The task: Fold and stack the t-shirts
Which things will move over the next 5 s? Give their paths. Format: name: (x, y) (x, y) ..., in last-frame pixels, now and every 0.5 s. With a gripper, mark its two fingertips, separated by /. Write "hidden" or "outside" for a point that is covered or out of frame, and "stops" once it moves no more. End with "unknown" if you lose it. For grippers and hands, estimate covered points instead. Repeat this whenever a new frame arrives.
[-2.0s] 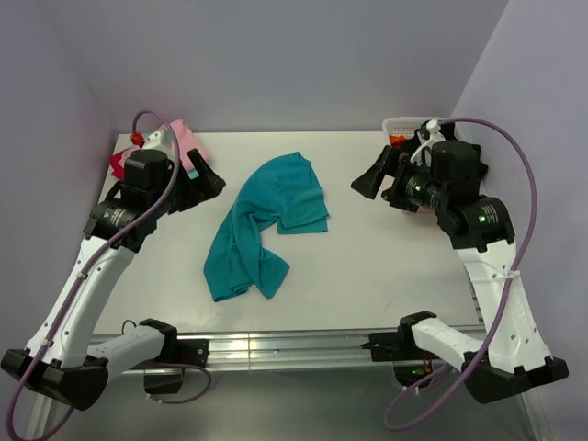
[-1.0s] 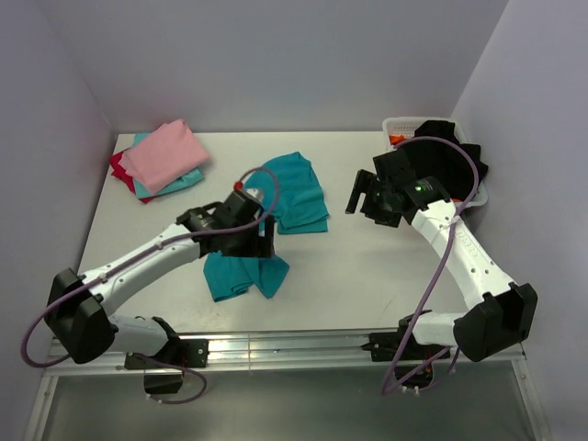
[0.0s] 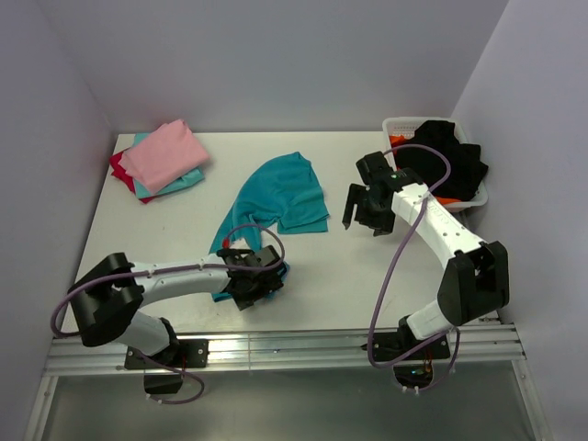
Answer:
teal t-shirt: (265, 222) (265, 222) (265, 222) (265, 221) (265, 220) (265, 220) (264, 220) (263, 221) (264, 221) (265, 216) (269, 200)
robot's left gripper: (253, 301)/(276, 287) (270, 289)/(290, 275) (273, 285)/(277, 282) (249, 270)/(249, 270) (230, 263)/(230, 263) (221, 265)/(221, 265) (216, 266)/(216, 266) (215, 266)/(215, 266) (215, 265)/(215, 265) (215, 265)/(215, 265) (213, 193)/(213, 193)
robot's right gripper: (348, 227)/(374, 233) (351, 228)/(377, 233) (352, 232)/(378, 237) (336, 202)/(360, 211) (320, 202)/(339, 214) (319, 214)/(337, 225) (320, 214)/(323, 215) (322, 217)/(324, 217) (323, 217)/(329, 220) (327, 217)/(327, 217) (330, 130)/(330, 130)

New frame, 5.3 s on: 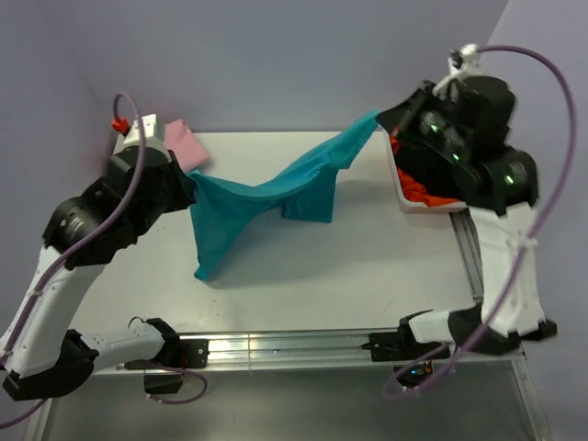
teal t-shirt: (271, 191) (297, 208) (321, 213) (314, 178) (301, 150) (297, 216) (299, 226) (300, 229) (300, 230) (298, 225) (294, 217)
robot's left gripper: (193, 182)/(193, 182) (140, 160)/(140, 160) (235, 112)/(235, 112) (188, 31)/(188, 31) (201, 180)/(201, 180) (224, 269)/(224, 269) (224, 280)/(224, 280) (210, 270)/(241, 256) (224, 217)/(230, 214) (216, 202)/(221, 200) (210, 193)/(224, 186)
robot's right gripper: (377, 115)/(377, 115) (430, 129)/(430, 129) (383, 87)/(383, 87) (434, 18)/(434, 18) (373, 188)/(373, 188) (368, 252)/(368, 252) (366, 260)/(370, 262) (367, 247)/(394, 264) (345, 189)/(345, 189) (337, 188)/(337, 188) (331, 173)/(332, 174)

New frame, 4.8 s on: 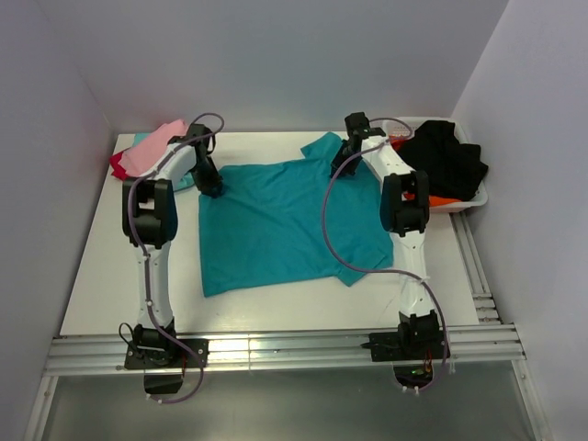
robot's left gripper: (215, 197)/(220, 195) (203, 185)/(226, 172) (198, 197)/(221, 183) (208, 218)/(231, 207) (206, 231)/(229, 219) (205, 231)/(229, 220) (205, 230)/(229, 219) (209, 229)/(232, 219) (210, 230)/(233, 220) (208, 223)/(231, 212) (191, 224)/(215, 212)
robot's right gripper: (332, 177)/(332, 177) (331, 164)/(346, 175) (357, 204)/(373, 215) (350, 247)/(366, 258) (350, 263)/(364, 272) (354, 271)/(357, 272) (356, 273)/(356, 273) (345, 286)/(358, 295) (335, 276)/(355, 290) (293, 193)/(293, 193) (303, 224)/(303, 224)

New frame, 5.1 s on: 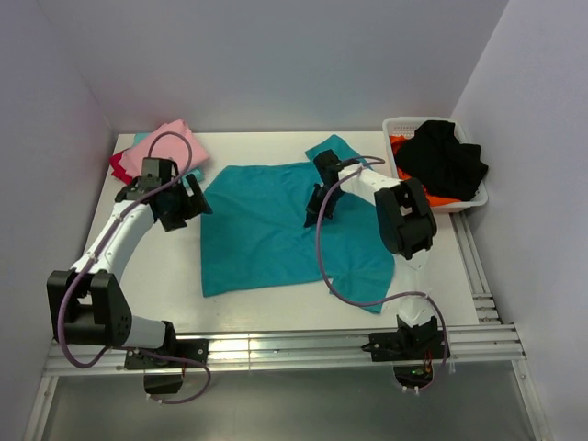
teal t-shirt: (300, 225) (312, 228) (315, 230) (316, 230) stops
robot's left gripper: (187, 224)/(211, 211) (183, 209)/(204, 195) (218, 203)/(235, 191) (217, 194)/(234, 183) (227, 193)/(233, 189) (236, 187)/(236, 187) (246, 215)/(273, 218) (226, 197)/(254, 194) (259, 199)/(281, 197) (263, 208)/(283, 206) (265, 202)/(285, 200)
robot's right gripper: (307, 226)/(307, 226) (321, 228)/(321, 228) (325, 230)/(325, 230) (326, 228)/(326, 228) (325, 227)/(325, 227) (326, 231)/(326, 231) stops

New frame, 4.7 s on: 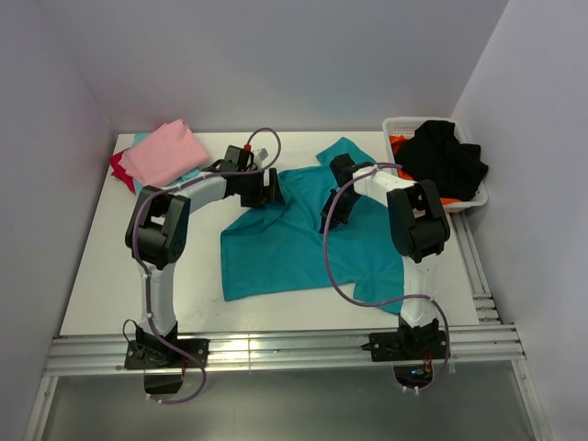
robot's left gripper: (264, 206)/(284, 204) (266, 200)/(286, 198) (268, 203)/(284, 201) (273, 203)/(279, 202) (273, 201)/(273, 201) (256, 171)/(256, 171) (228, 162)/(228, 162) (199, 158)/(223, 152) (211, 159)/(238, 153) (239, 198)/(262, 192) (244, 192)/(266, 186)
robot's right gripper: (321, 232)/(321, 232) (321, 232)/(321, 232) (320, 231)/(320, 231) (320, 231)/(320, 231) (320, 231)/(320, 231) (318, 232)/(318, 232) (318, 232)/(318, 232) (306, 222)/(332, 233) (304, 207)/(329, 219) (312, 139)/(338, 153) (339, 145)/(364, 161)

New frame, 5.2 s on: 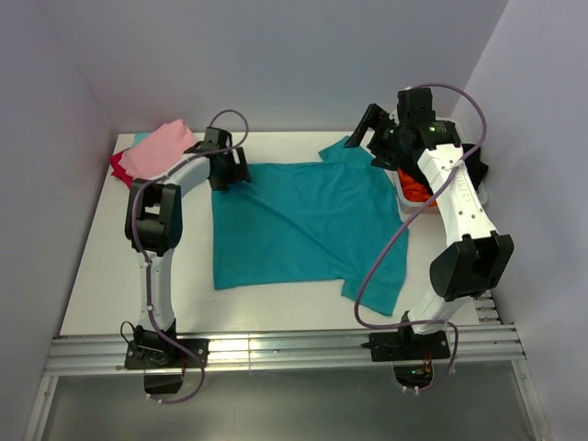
teal t-shirt: (311, 222) (290, 218) stops
robot's left gripper: (228, 188)/(249, 181) (211, 172)/(235, 164) (200, 192)/(228, 182) (198, 268)/(228, 258) (202, 303)/(228, 289) (198, 300)/(221, 282) (192, 297)/(210, 278) (188, 290)/(203, 271) (194, 280)/(197, 277) (198, 274)/(198, 274) (198, 275)/(198, 275)
robot's right gripper: (345, 146)/(370, 162) (342, 148)/(366, 164) (362, 183)/(391, 196) (352, 269)/(380, 280) (351, 301)/(378, 313) (349, 298)/(364, 306) (357, 300)/(357, 300) (358, 299)/(358, 299) (357, 299)/(357, 299) (359, 281)/(359, 281) (371, 278)/(371, 278)

